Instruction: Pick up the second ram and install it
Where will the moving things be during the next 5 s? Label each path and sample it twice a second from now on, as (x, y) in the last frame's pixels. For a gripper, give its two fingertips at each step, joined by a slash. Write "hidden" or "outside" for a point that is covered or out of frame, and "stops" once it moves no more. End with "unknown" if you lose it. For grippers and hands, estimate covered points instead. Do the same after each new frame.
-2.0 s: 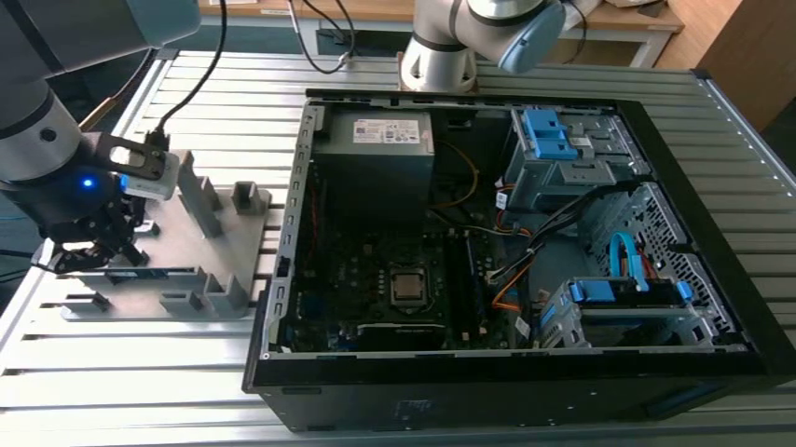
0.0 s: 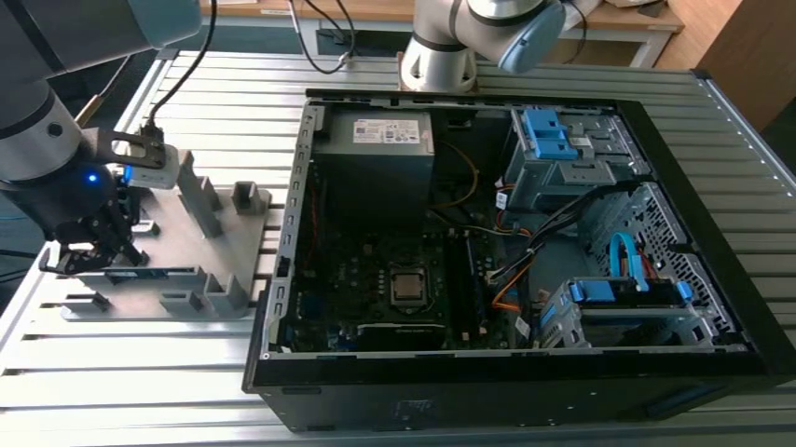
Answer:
gripper: (130, 260)/(130, 260) (130, 261)/(130, 261) (129, 261)/(129, 261) (129, 261)/(129, 261) (129, 261)/(129, 261) (132, 256)/(127, 266) (135, 258)/(130, 269) (139, 262)/(135, 272) stops

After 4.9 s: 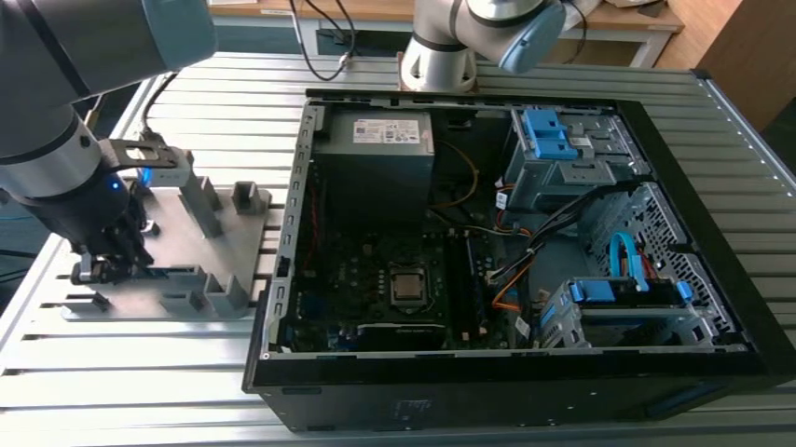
RAM stick: (134, 276) (134, 276) (134, 276) (134, 276) (134, 278) (134, 278) (134, 278) (134, 277) (131, 273) (127, 268) (122, 262)

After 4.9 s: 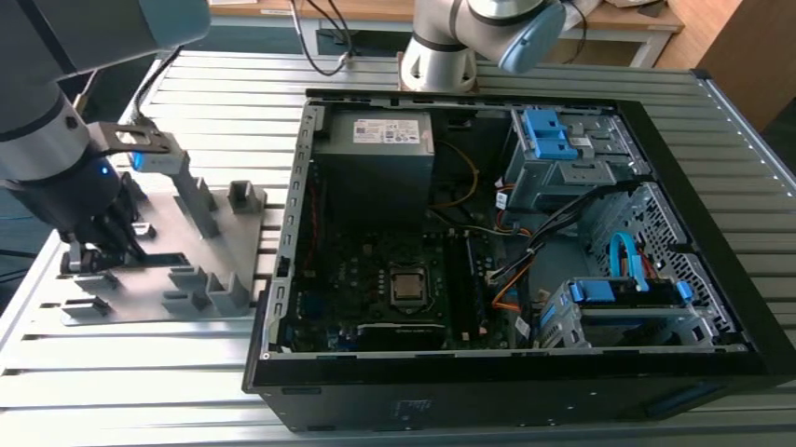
RAM stick: (123, 263) (119, 259) (116, 254) (112, 249) (109, 245) (104, 238) (99, 232) (95, 228) (90, 223) (85, 217) (80, 211)
gripper: (134, 260)/(133, 262) (130, 255)/(130, 258) (127, 250)/(126, 253) (123, 247)/(123, 249) (119, 241)/(118, 244) (114, 235)/(113, 238) (109, 230)/(108, 233) (105, 225)/(104, 228) (101, 220)/(100, 223) (96, 215)/(95, 218) (91, 208)/(90, 211)

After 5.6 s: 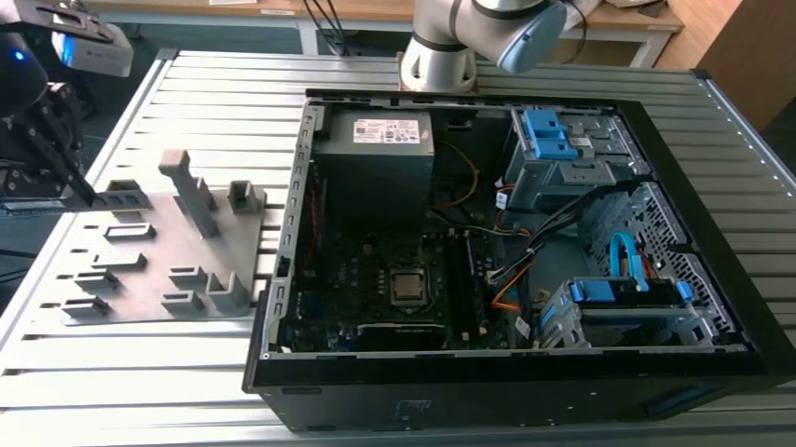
RAM stick: (73, 204) (64, 192) (53, 181) (44, 173) (35, 163) (27, 153) (20, 143) (31, 144) (49, 146) (76, 147) (103, 149)
gripper: (84, 200)/(82, 203) (74, 188)/(72, 192) (64, 177)/(63, 180) (57, 169)/(56, 172) (49, 160)/(48, 163) (38, 146)/(36, 150) (33, 140)/(31, 143) (37, 140)/(35, 144) (66, 143)/(64, 146) (94, 145)/(93, 148) (120, 146)/(119, 149)

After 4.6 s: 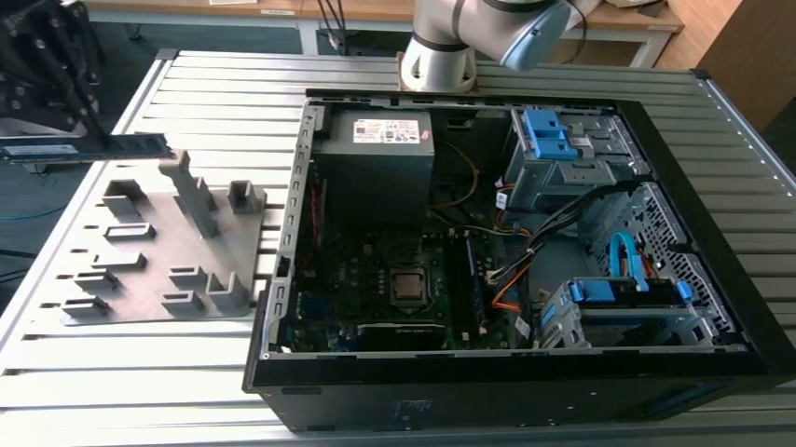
RAM stick: (82, 148) (108, 149) (136, 151) (164, 152) (191, 153) (219, 154) (246, 156) (270, 157) (290, 158) (309, 159) (328, 160)
gripper: (99, 145)/(98, 148) (126, 146)/(124, 149) (153, 147)/(152, 151) (180, 149)/(179, 152) (207, 150)/(206, 153) (233, 152)/(233, 155) (260, 153)/(259, 156) (282, 154)/(282, 157) (305, 155)/(305, 159) (324, 157)/(324, 160) (342, 158)/(342, 161)

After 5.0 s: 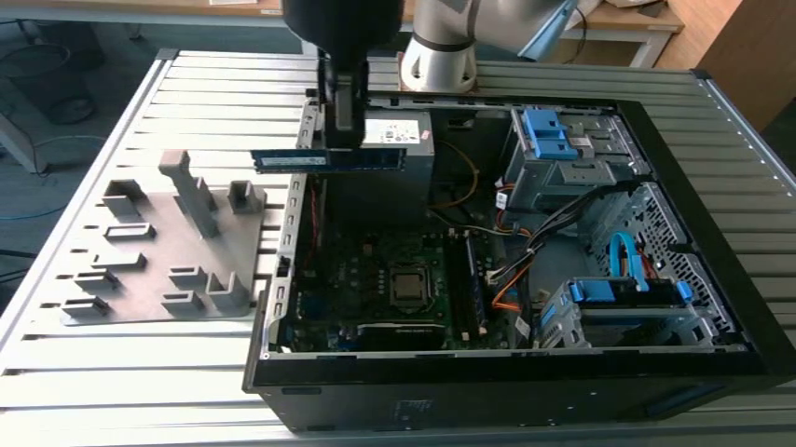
RAM stick: (328, 160) (344, 160) (360, 159) (376, 159) (389, 159) (397, 158) (406, 157) (415, 157) (420, 159) (425, 165) (432, 169)
gripper: (342, 158)/(342, 161) (362, 159)/(362, 162) (382, 161)/(382, 164) (396, 161)/(396, 164) (400, 152)/(400, 155) (402, 140)/(402, 143) (408, 144)/(409, 147) (421, 150)/(421, 154) (429, 157)/(430, 160) (434, 163)/(435, 166) (441, 167)/(442, 170)

